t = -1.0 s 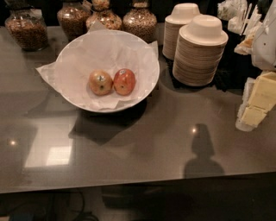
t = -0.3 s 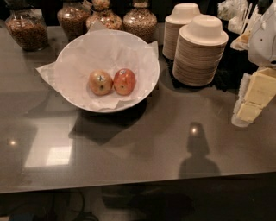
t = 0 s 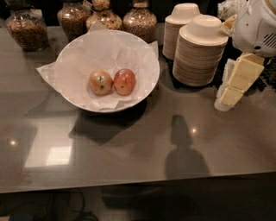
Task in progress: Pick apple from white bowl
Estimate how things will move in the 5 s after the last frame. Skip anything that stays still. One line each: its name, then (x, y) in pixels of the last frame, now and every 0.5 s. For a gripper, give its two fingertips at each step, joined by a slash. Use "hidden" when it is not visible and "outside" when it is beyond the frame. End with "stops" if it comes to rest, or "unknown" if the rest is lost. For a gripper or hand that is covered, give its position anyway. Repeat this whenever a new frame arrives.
robot gripper: (222, 108)/(218, 32) (212, 98)/(207, 21) (194, 97)/(190, 21) (171, 97)/(169, 24) (143, 92)/(143, 21) (121, 87)/(122, 21) (110, 87)/(114, 24) (101, 87)/(107, 31) (97, 89)/(103, 44) (95, 91)/(101, 51) (97, 94)/(100, 54)

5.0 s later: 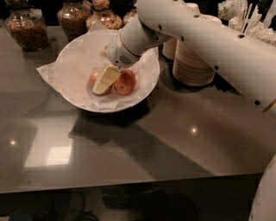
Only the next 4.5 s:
yellow-red apple: (101, 82) (101, 82) (100, 81) (100, 82) (100, 83) (99, 84) (103, 78) (109, 68) (116, 62) (124, 57)
robot gripper: (97, 94)/(100, 54) (98, 96)/(99, 57) (99, 98)/(98, 61) (99, 99)/(98, 66) (97, 96)/(96, 73) (97, 97)/(95, 74) (100, 92)/(98, 67) (106, 82)/(103, 57) (113, 77)/(110, 50) (120, 73)/(117, 44)

